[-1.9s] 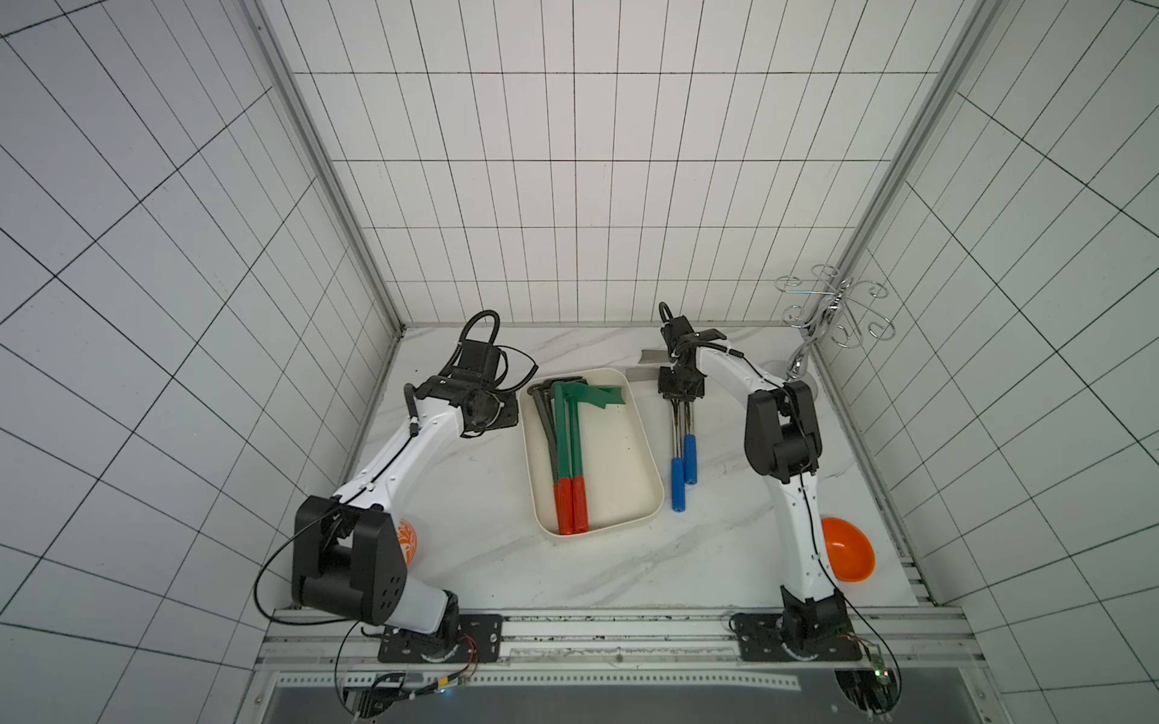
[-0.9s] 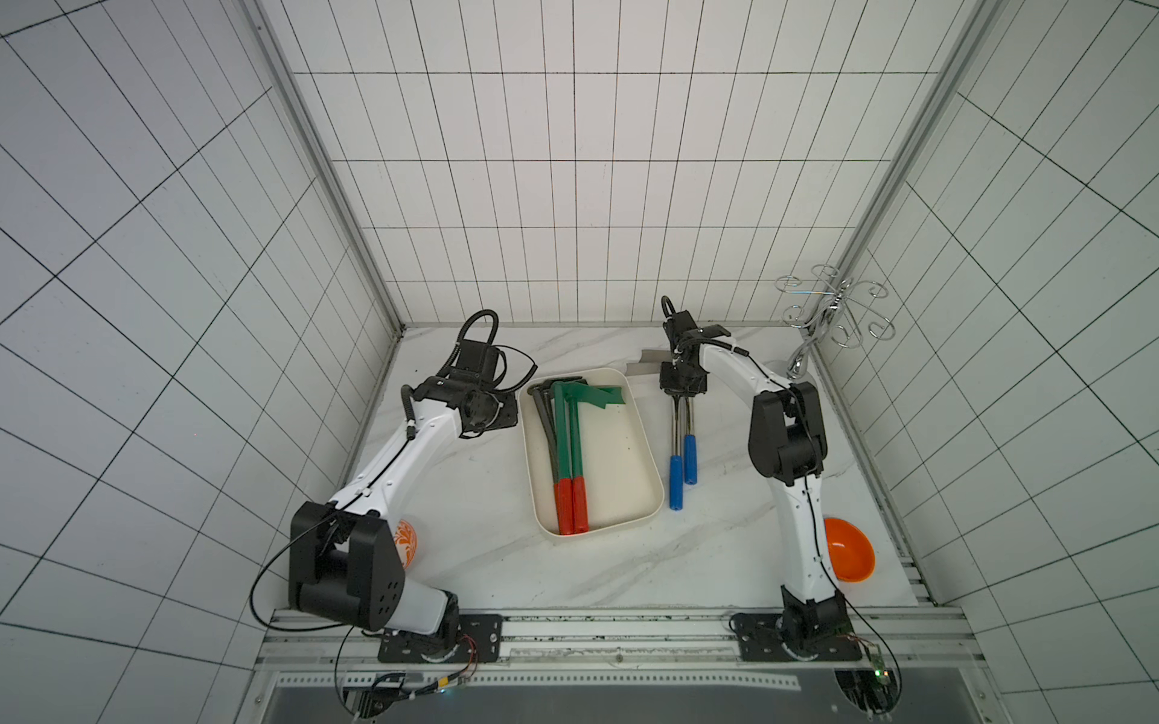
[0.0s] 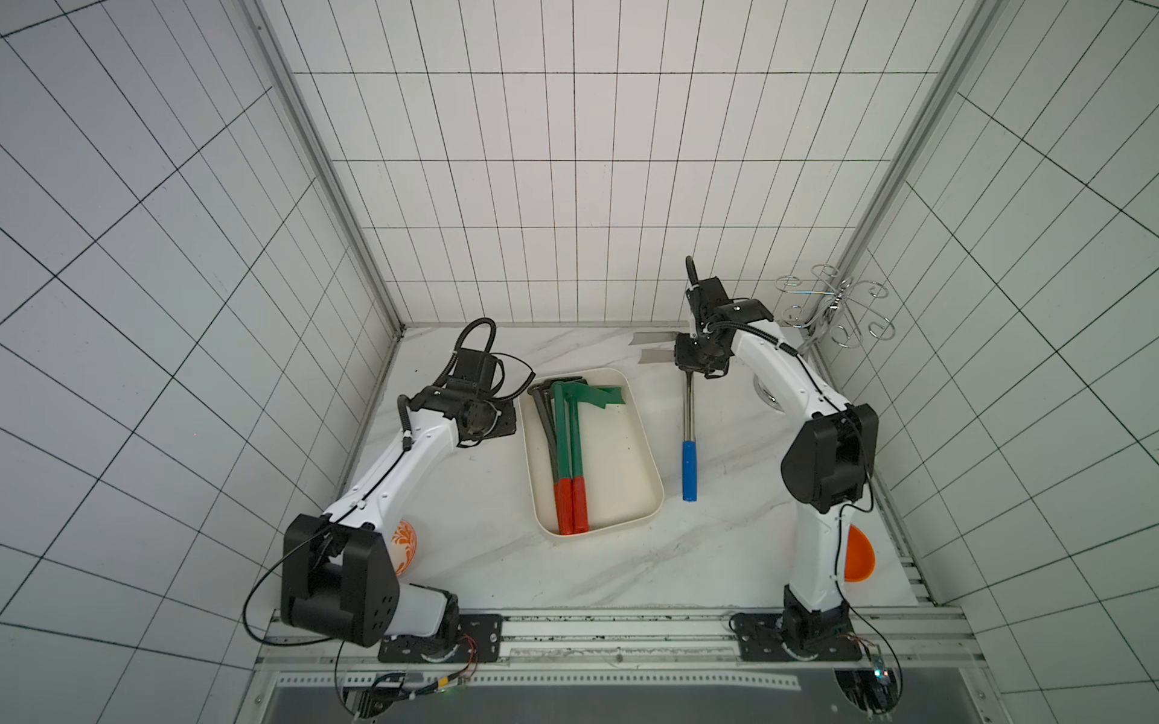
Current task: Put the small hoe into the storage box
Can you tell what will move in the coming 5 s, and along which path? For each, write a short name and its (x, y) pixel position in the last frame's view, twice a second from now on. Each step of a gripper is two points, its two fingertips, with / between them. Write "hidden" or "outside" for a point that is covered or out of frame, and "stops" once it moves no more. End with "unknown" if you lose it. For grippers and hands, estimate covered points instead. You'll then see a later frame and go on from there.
steel hoe with blue handle: (685, 414) (678, 422) (634, 422) (621, 432) (618, 436) (618, 439) (617, 442) (612, 444) stops
right gripper: (685, 373)/(694, 373) (674, 378)/(683, 378) (630, 378)/(639, 378) (619, 390)/(628, 390) (616, 395)/(625, 395) (616, 399)/(625, 399) (615, 402)/(624, 402) (610, 406)/(619, 406) stops

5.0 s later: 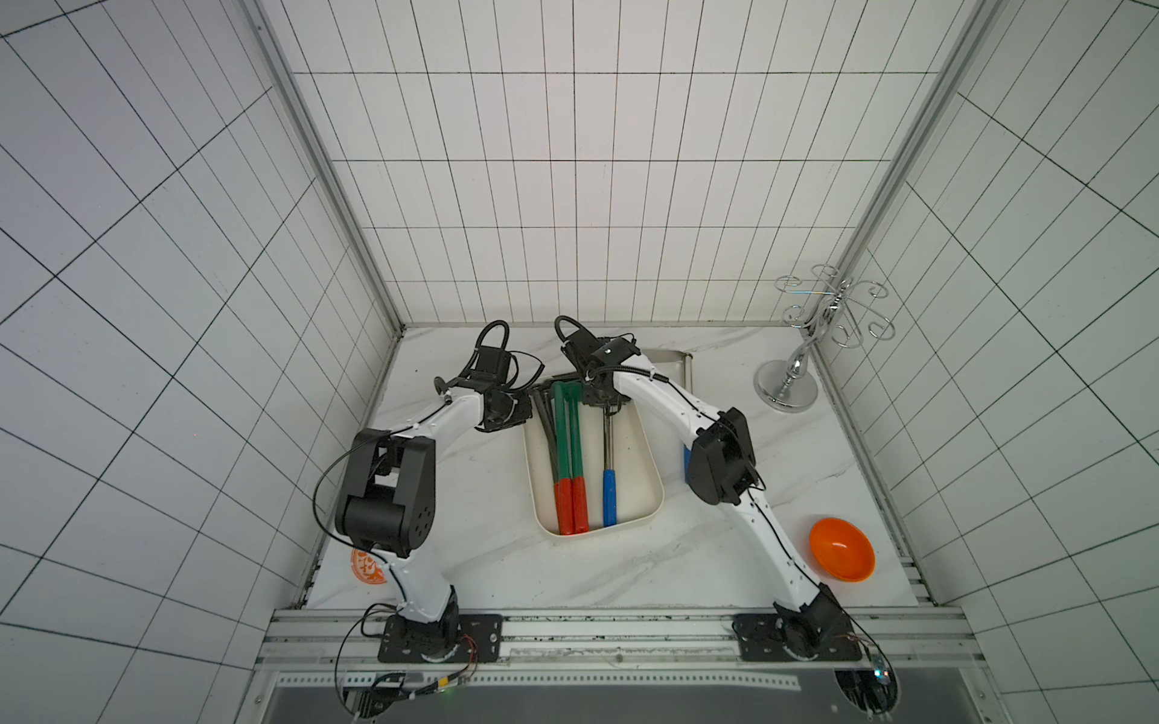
left gripper: (525, 416)/(531, 411) (525, 416)/(531, 411) (525, 416)/(531, 411) (525, 416)/(531, 411) (525, 416)/(531, 411) (528, 413)/(534, 408) (532, 409)/(537, 404) (530, 406)/(535, 398) (523, 402)/(527, 387) (511, 415)/(515, 401) (507, 422)/(511, 407)
right gripper: (605, 407)/(614, 407) (605, 405)/(614, 405) (603, 406)/(612, 406) (598, 406)/(610, 406) (596, 404)/(612, 404) (609, 383)/(630, 384) (638, 387)/(660, 389) (662, 401)/(684, 403) (679, 411)/(701, 414) stops

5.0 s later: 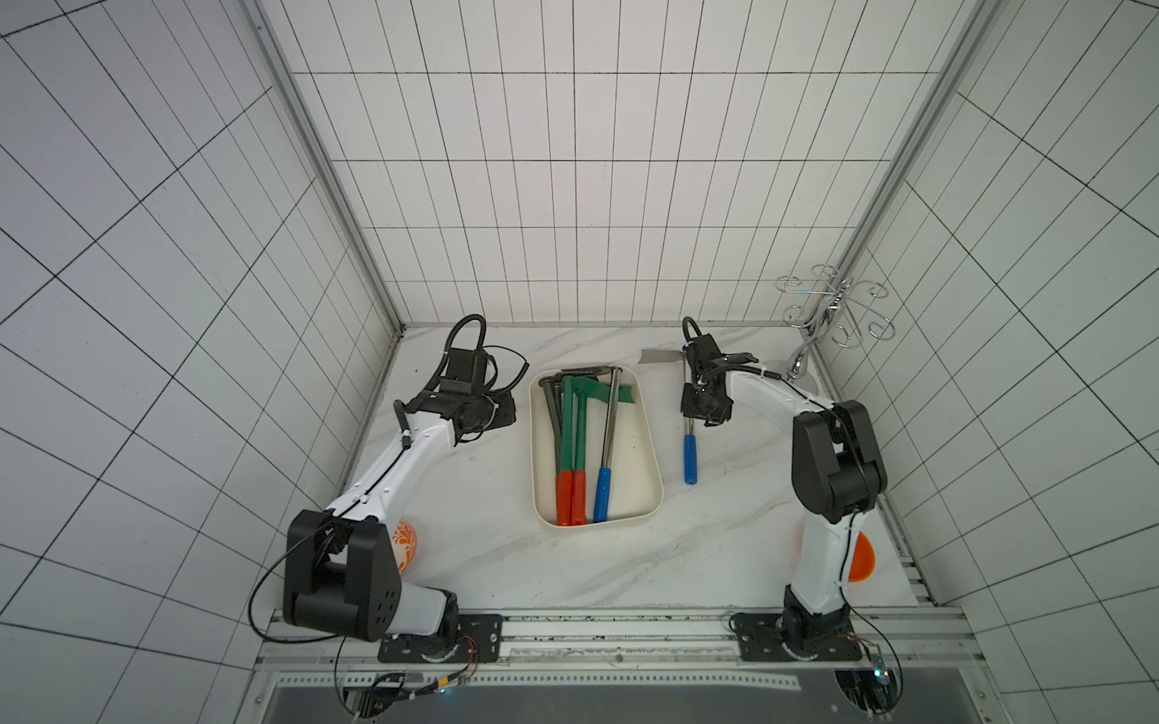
steel hoe with blue handle: (686, 414) (686, 414) (688, 414) (688, 414) (688, 414) (688, 410) (688, 407) (686, 405) (674, 404) (662, 402) (636, 413)
right gripper: (683, 416)/(703, 420) (683, 404)/(701, 407) (688, 404)/(697, 405) (688, 404)/(697, 405) (688, 403)/(697, 405) (688, 400)/(697, 402) (688, 397)/(697, 398) (686, 395)/(695, 395) (672, 392)/(681, 392) (658, 390)/(667, 390) (631, 402)/(640, 401)

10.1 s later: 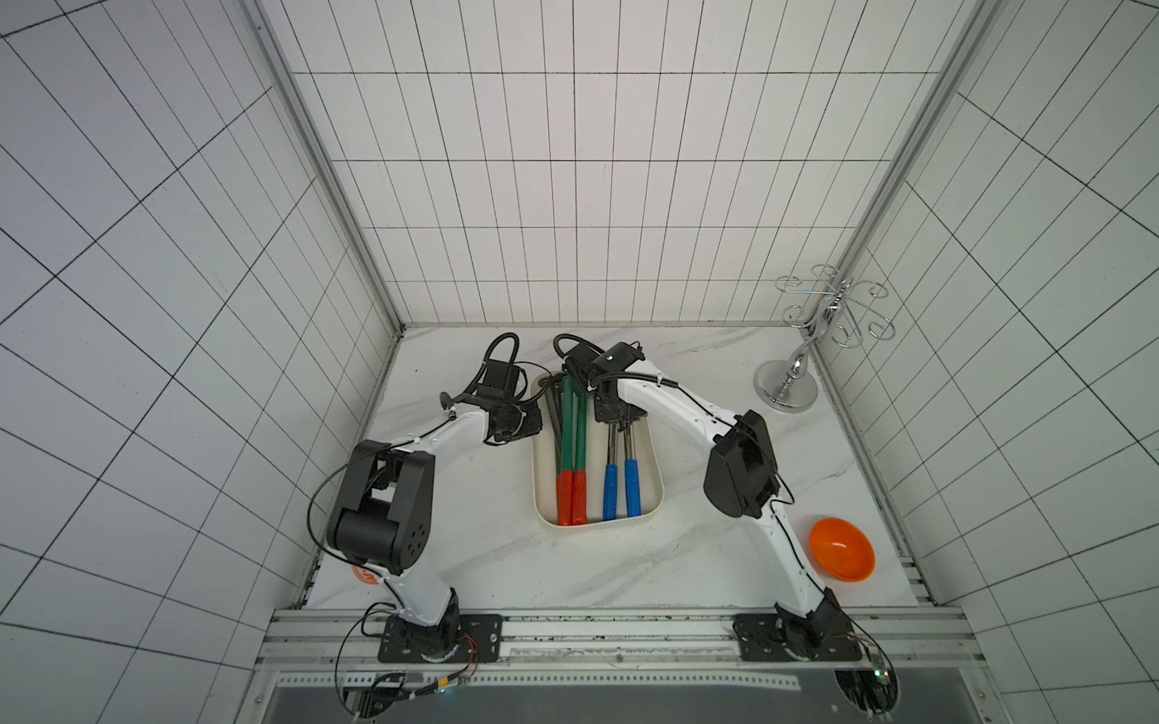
left gripper: (534, 431)/(540, 424) (534, 431)/(540, 424) (534, 431)/(540, 424) (534, 431)/(540, 424) (534, 431)/(540, 424) (534, 431)/(540, 424) (534, 430)/(540, 422) (534, 429)/(540, 420) (534, 429)/(540, 418) (532, 424)/(538, 411) (541, 380)/(551, 366)
right gripper: (621, 424)/(630, 424) (620, 424)/(629, 422) (617, 417)/(626, 416) (613, 412)/(622, 410) (605, 415)/(614, 413) (603, 424)/(612, 422) (601, 426)/(611, 424) (598, 424)/(610, 422) (596, 399)/(616, 397) (594, 376)/(614, 376) (598, 380)/(618, 380)

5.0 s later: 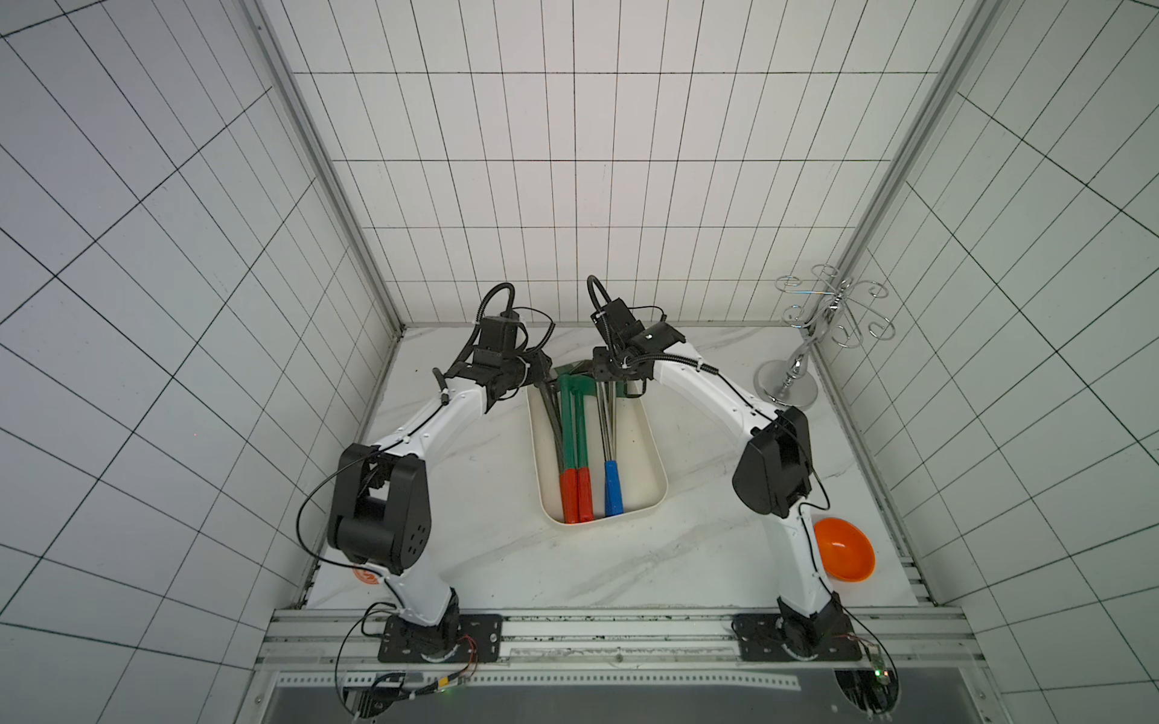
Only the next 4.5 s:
right gripper: (598, 380)/(618, 380) (600, 388)/(620, 388) (602, 392)/(622, 392) (601, 400)/(621, 400) (595, 409)/(615, 409) stops

